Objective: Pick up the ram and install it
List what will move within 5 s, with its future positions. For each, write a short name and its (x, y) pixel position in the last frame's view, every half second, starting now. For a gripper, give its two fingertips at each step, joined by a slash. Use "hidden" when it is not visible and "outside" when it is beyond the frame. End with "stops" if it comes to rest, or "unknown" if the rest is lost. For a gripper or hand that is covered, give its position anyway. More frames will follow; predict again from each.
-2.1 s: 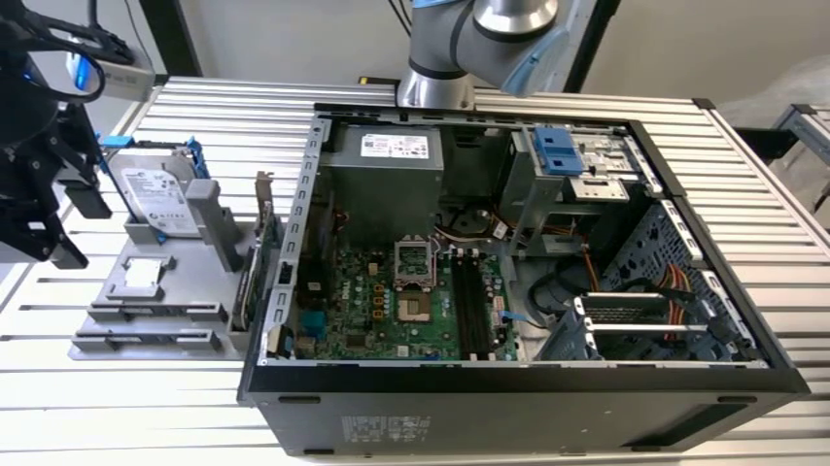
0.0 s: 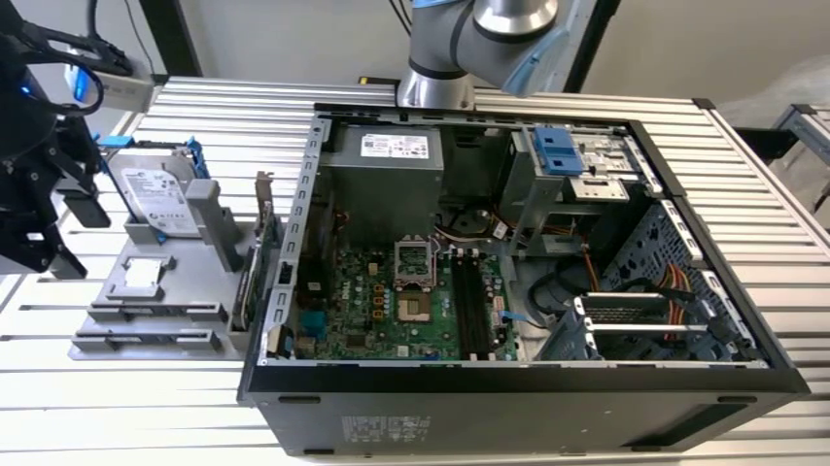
gripper: (99, 203)/(60, 284) (98, 205)/(59, 287) (98, 208)/(59, 290) (98, 209)/(60, 291) (99, 211)/(60, 293) (100, 212)/(62, 294) (101, 213)/(62, 295) stops

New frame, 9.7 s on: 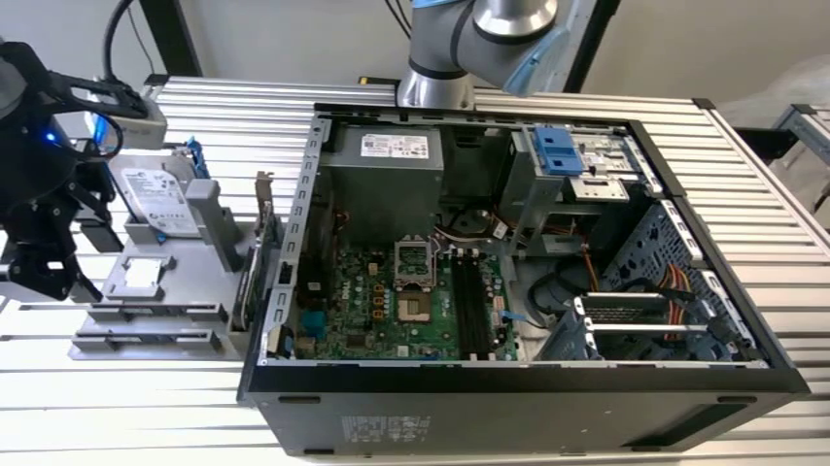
gripper: (111, 229)/(76, 309) (112, 230)/(77, 310) (113, 231)/(78, 311) (113, 232)/(79, 312) (114, 233)/(80, 313) (115, 234)/(81, 314) (117, 236)/(84, 316) (120, 238)/(87, 318) stops

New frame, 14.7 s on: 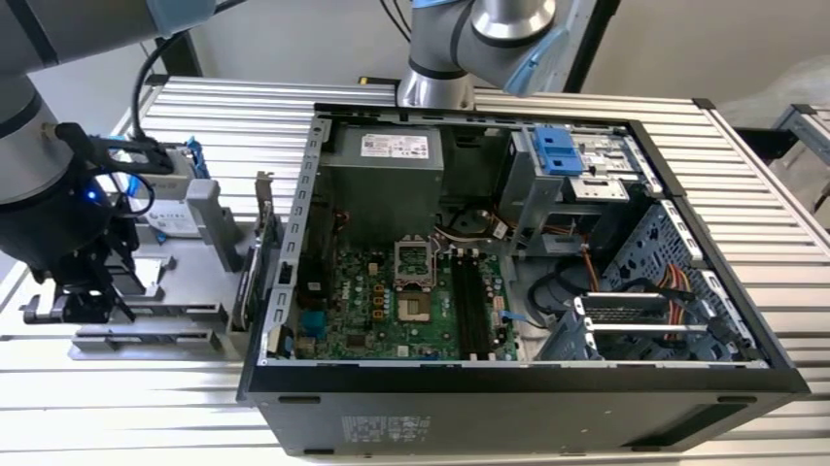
gripper: (136, 263)/(107, 340) (137, 265)/(109, 342) (139, 267)/(110, 344) (140, 269)/(112, 346) (141, 271)/(113, 347) (142, 273)/(115, 349) (143, 275)/(116, 350) (145, 277)/(118, 352) stops

